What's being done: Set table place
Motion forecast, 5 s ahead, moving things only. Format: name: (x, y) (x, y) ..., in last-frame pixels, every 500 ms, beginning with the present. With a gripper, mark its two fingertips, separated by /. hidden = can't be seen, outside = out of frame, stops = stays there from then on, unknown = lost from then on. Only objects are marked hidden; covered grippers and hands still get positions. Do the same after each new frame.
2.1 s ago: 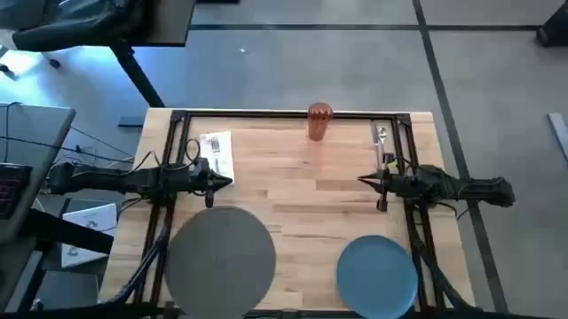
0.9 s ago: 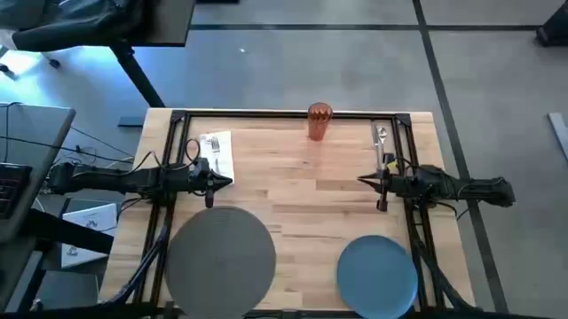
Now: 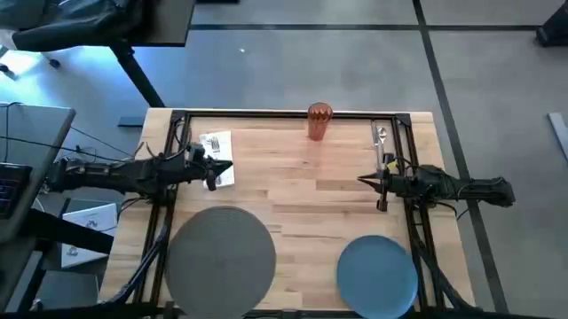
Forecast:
silver fork: (217, 157) (216, 159) (215, 160) (214, 162) (232, 152) (281, 147) (290, 145) stops
left gripper: (233, 164)/(233, 162) (226, 163)/(227, 162) (220, 163)/(222, 162) (213, 162)/(217, 162) (231, 150)/(233, 150) (279, 145)/(282, 145) (287, 143)/(292, 143) (286, 141)/(295, 141) (286, 136)/(297, 136) (271, 138)/(283, 139) (235, 152)/(247, 153)

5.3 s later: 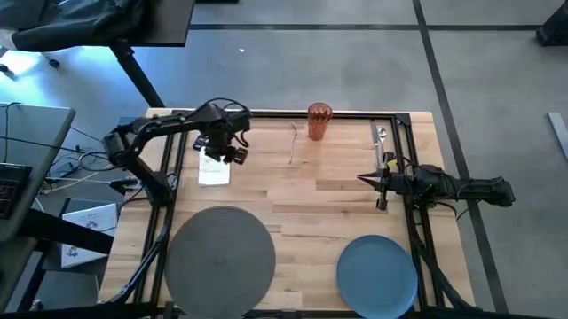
white cloth napkin: (215, 158) (215, 158) (215, 158) (217, 158) (222, 158) (223, 160) (224, 162) (236, 157) (296, 129) (271, 166) (257, 190)
left gripper: (213, 159)/(225, 162) (207, 167)/(221, 169) (207, 173)/(217, 174) (215, 174)/(218, 174) (221, 171)/(225, 171) (222, 170)/(226, 170) (222, 170)/(225, 170) (228, 160)/(231, 160) (264, 112)/(264, 110) (258, 170)/(259, 169) (247, 204)/(251, 203)
right gripper: (357, 177)/(357, 175) (357, 177)/(357, 175) (357, 177)/(357, 175) (357, 177)/(357, 175) (357, 177)/(357, 175) (357, 177)/(357, 175) (357, 177)/(357, 175) (359, 173)/(359, 172) (367, 154)/(368, 152) (357, 166)/(358, 164) (344, 174)/(344, 172)

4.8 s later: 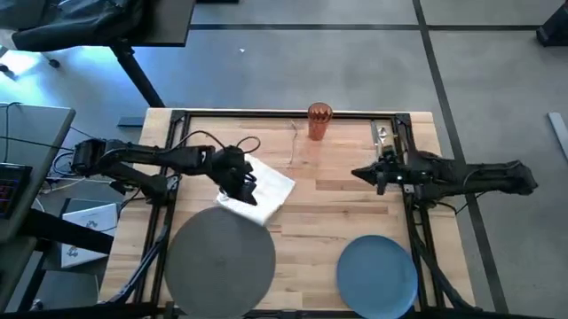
white cloth napkin: (257, 189) (257, 191) (257, 192) (257, 192) (257, 192) (257, 192) (257, 192) (258, 188) (265, 178) (277, 178) (290, 185)
left gripper: (255, 205)/(257, 204) (235, 204)/(242, 203) (225, 202)/(234, 201) (229, 200)/(239, 198) (231, 197)/(242, 194) (235, 195)/(239, 193) (249, 182)/(252, 181) (262, 155)/(264, 154) (267, 133)/(268, 132) (270, 144)/(271, 143) (269, 157)/(271, 156)
right gripper: (351, 173)/(351, 171) (332, 175)/(332, 173) (319, 166)/(319, 165) (317, 153)/(317, 152) (317, 157)/(317, 155) (316, 160)/(316, 158) (316, 160)/(316, 159) (315, 160)/(315, 159) (308, 155)/(308, 154) (309, 156)/(309, 154) (326, 175)/(325, 173)

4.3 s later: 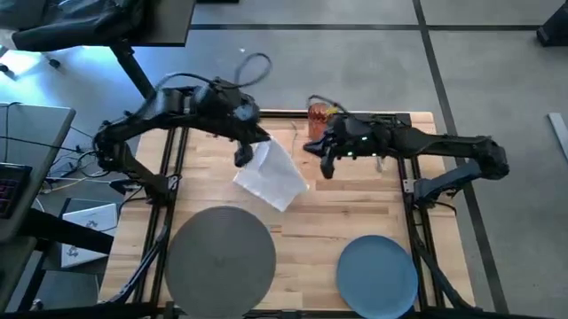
white cloth napkin: (272, 175) (285, 182) (298, 190) (310, 197) (316, 200) stops
left gripper: (270, 139)/(271, 137) (269, 152)/(271, 151) (269, 165)/(271, 164) (269, 175)/(272, 174) (268, 174)/(273, 172) (268, 176)/(273, 175) stops
right gripper: (303, 148)/(303, 146) (319, 167)/(319, 165) (336, 187)/(335, 184) (351, 204)/(350, 201) (359, 213)/(357, 208) (355, 220)/(352, 211) (350, 227)/(347, 215) (347, 230)/(343, 216) (345, 228)/(341, 215) (343, 225)/(341, 212) (343, 222)/(341, 209)

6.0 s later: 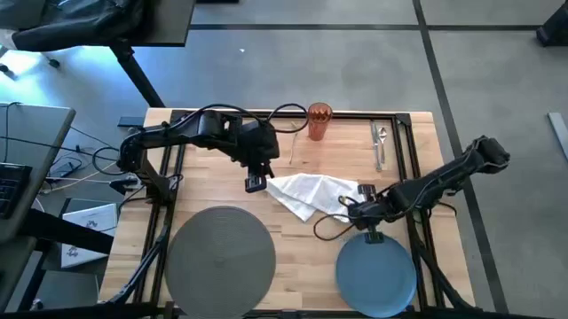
white cloth napkin: (315, 198) (315, 198) (316, 198) (316, 198) (313, 197) (308, 185) (341, 179) (341, 168) (346, 163) (344, 148) (320, 165)
left gripper: (269, 179)/(274, 177) (272, 178)/(277, 175) (272, 178)/(277, 175) (272, 178)/(278, 175) (276, 177)/(281, 172) (314, 157)/(313, 145) (336, 159)/(336, 146) (333, 170)/(333, 160) (323, 180)/(324, 175) (297, 142)/(298, 140) (263, 151)/(264, 149)
right gripper: (346, 217)/(343, 202) (347, 217)/(346, 203) (348, 216)/(348, 207) (350, 210)/(350, 208) (344, 199)/(344, 197) (343, 155)/(343, 152) (357, 136)/(357, 134) (363, 129)/(363, 127) (374, 121)/(374, 120) (394, 97)/(395, 94) (377, 148)/(378, 146)

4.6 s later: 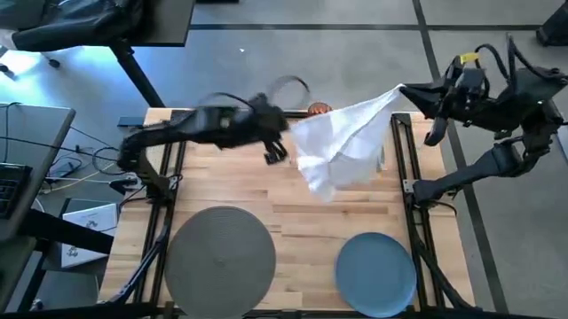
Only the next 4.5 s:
white cloth napkin: (342, 144) (315, 170) (296, 189) (289, 191) (290, 173) (289, 206) (295, 196) (296, 179) stops
left gripper: (290, 128)/(291, 126) (256, 157)/(257, 155) (244, 133)/(245, 131) (269, 147)/(271, 145) (268, 149)/(270, 147) (230, 195)/(233, 194) (269, 141)/(271, 139) (291, 147)/(294, 145) (276, 132)/(282, 129) (256, 172)/(261, 167)
right gripper: (399, 90)/(400, 87) (372, 163)/(372, 160) (376, 132)/(376, 130) (357, 152)/(356, 151) (358, 153)/(357, 152) (367, 207)/(366, 206) (351, 144)/(350, 143) (343, 143)/(341, 141) (351, 140)/(346, 135) (347, 196)/(343, 191)

